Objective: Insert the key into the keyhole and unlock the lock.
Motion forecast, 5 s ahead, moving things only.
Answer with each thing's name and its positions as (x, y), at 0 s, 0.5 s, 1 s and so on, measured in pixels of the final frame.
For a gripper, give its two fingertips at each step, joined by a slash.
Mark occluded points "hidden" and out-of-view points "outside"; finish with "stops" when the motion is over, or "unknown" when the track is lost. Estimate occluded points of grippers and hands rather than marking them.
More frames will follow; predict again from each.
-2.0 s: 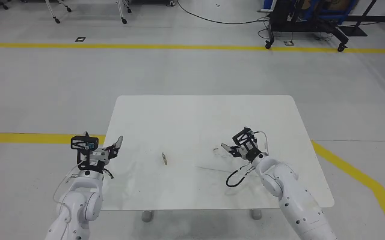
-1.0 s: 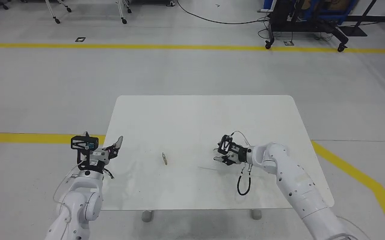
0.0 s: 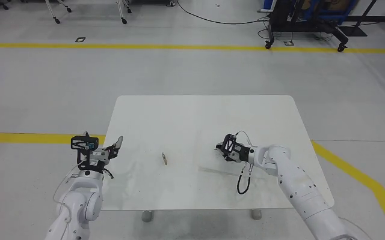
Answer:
small silver key: (216, 149) (215, 148) (208, 143) (209, 142) (210, 142) (212, 138) (215, 130) (203, 134) stops
robot's left gripper: (87, 134)/(125, 138) (122, 120)/(155, 138) (180, 117)/(199, 145) (183, 122)/(199, 146) (183, 113)/(201, 136) (173, 104)/(197, 124) (166, 108)/(174, 113) (185, 120)/(184, 122) (196, 129)/(196, 131) (200, 135)/(200, 136) (200, 135)/(200, 135)
robot's right gripper: (216, 149)/(216, 149) (215, 148)/(215, 148) (207, 143)/(207, 142) (206, 145)/(206, 145) (210, 142)/(210, 142) (211, 139)/(211, 139) (217, 129)/(218, 128) (205, 135)/(205, 135) (206, 129)/(206, 129) (202, 133)/(202, 133) (201, 135)/(201, 135)

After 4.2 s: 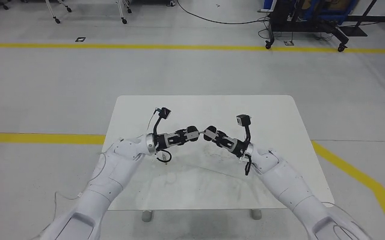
small silver key: (203, 132) (202, 134) (200, 134) (200, 131) (204, 142) (206, 144) (208, 142) (235, 128) (239, 126) stops
robot's left gripper: (198, 132)/(199, 134) (200, 135)/(200, 135) (199, 134)/(200, 134) (196, 126)/(196, 126) (202, 140)/(202, 140) (203, 144)/(203, 144) (203, 143)/(203, 144) (172, 118)/(181, 130) (154, 144)/(180, 158) (161, 154)/(176, 161) (160, 153)/(172, 158)
robot's right gripper: (204, 131)/(204, 131) (202, 134)/(202, 134) (201, 135)/(201, 135) (209, 137)/(204, 131) (212, 147)/(209, 142) (206, 148)/(205, 148) (206, 146)/(206, 146) (240, 128)/(240, 128) stops

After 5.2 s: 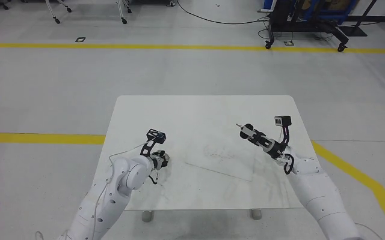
small silver key: (239, 126) (239, 126) (235, 126) (221, 114) (214, 110) (211, 120) (201, 131) (196, 133) (196, 131) stops
brass padlock: (165, 158) (174, 150) (182, 135) (190, 133) (191, 129) (189, 127) stops
robot's left gripper: (165, 156)/(168, 157) (173, 153)/(173, 153) (179, 129)/(180, 129) (191, 126)/(191, 126) (194, 124)/(194, 123) (192, 124)/(192, 124) (190, 122)/(190, 121) (190, 120)/(190, 120) (190, 120)/(190, 120) (191, 121)/(191, 120) (194, 123)/(194, 123)
robot's right gripper: (241, 128)/(241, 128) (241, 128)/(241, 128) (241, 128)/(241, 128) (223, 115)/(223, 115) (214, 111)/(214, 111) (209, 126)/(209, 126) (202, 134)/(202, 134) (197, 133)/(197, 133) (197, 131)/(197, 131) (196, 131)/(196, 131) (196, 128)/(196, 128)

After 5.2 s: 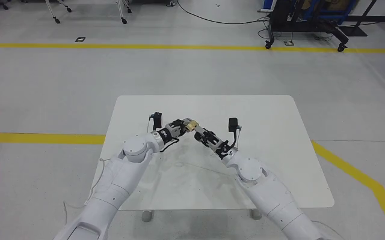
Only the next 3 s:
small silver key: (194, 128) (192, 125) (194, 127) (195, 128) (197, 129) (202, 136) (220, 158)
brass padlock: (191, 124) (188, 119) (190, 121) (192, 123) (193, 123) (197, 130) (217, 152)
robot's left gripper: (192, 121)/(192, 120) (189, 115)/(189, 114) (191, 116)/(191, 116) (193, 117)/(193, 117) (197, 119)/(197, 119) (195, 121)/(196, 120) (217, 144)/(217, 144)
robot's right gripper: (196, 125)/(197, 131) (199, 127)/(195, 134) (197, 125)/(191, 135) (194, 128)/(194, 128) (199, 126)/(199, 126) (228, 119)/(211, 134) (262, 115)/(237, 130)

